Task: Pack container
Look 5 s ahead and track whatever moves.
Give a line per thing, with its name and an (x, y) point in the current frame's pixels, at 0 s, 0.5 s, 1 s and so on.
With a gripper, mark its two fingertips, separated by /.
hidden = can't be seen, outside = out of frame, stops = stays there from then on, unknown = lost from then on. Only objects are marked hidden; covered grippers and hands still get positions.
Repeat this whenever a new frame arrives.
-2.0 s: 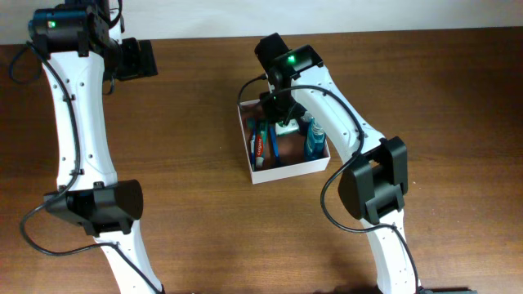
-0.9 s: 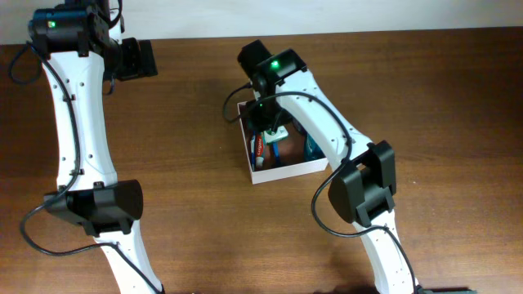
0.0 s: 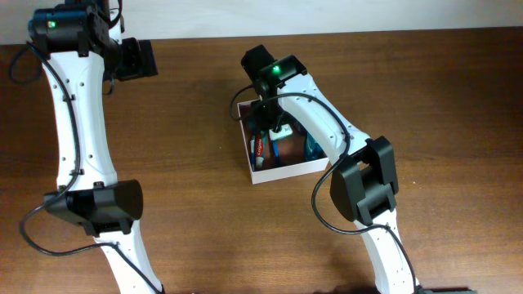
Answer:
robot's right gripper: (268, 124)/(281, 120) (268, 124)/(281, 120) (271, 121)/(284, 118) (275, 129)/(287, 125) (273, 130)/(288, 126) (270, 133)/(291, 127) (265, 119)/(293, 110) (261, 106)/(290, 98) (276, 66)/(319, 54) (370, 74)/(428, 69) (388, 135)/(444, 143)

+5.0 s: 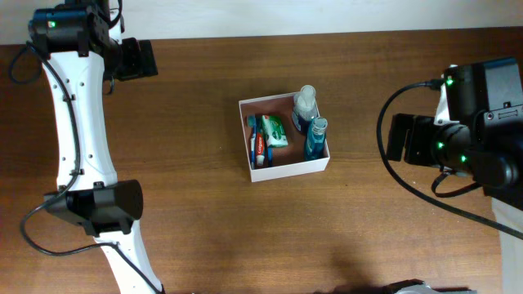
robot's left gripper: (107, 79)/(152, 69) (107, 79)/(152, 69) (107, 79)/(152, 69) (107, 79)/(152, 69) (107, 79)/(152, 69) (107, 79)/(152, 69) (107, 79)/(152, 69) (107, 79)/(152, 69) (107, 79)/(152, 69) (107, 79)/(152, 69) (108, 67)/(152, 59)
robot's right gripper: (388, 135)/(444, 143) (384, 135)/(439, 143) (388, 134)/(440, 144) (392, 175)/(437, 182) (392, 168)/(440, 170) (382, 167)/(432, 163) (375, 171)/(422, 166) (369, 179)/(412, 175) stops

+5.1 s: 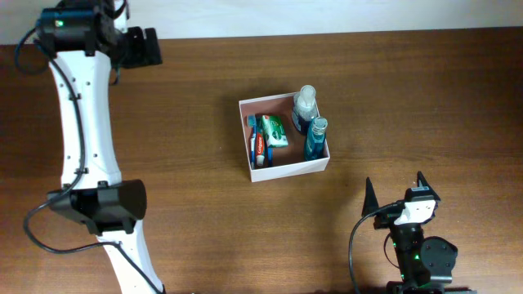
robot's left gripper: (113, 60)/(158, 54) (124, 41)/(174, 42) (137, 109)/(182, 112) (148, 165)/(191, 169) (144, 183)/(187, 185) (139, 192)/(183, 192) (130, 190)/(175, 189) stops

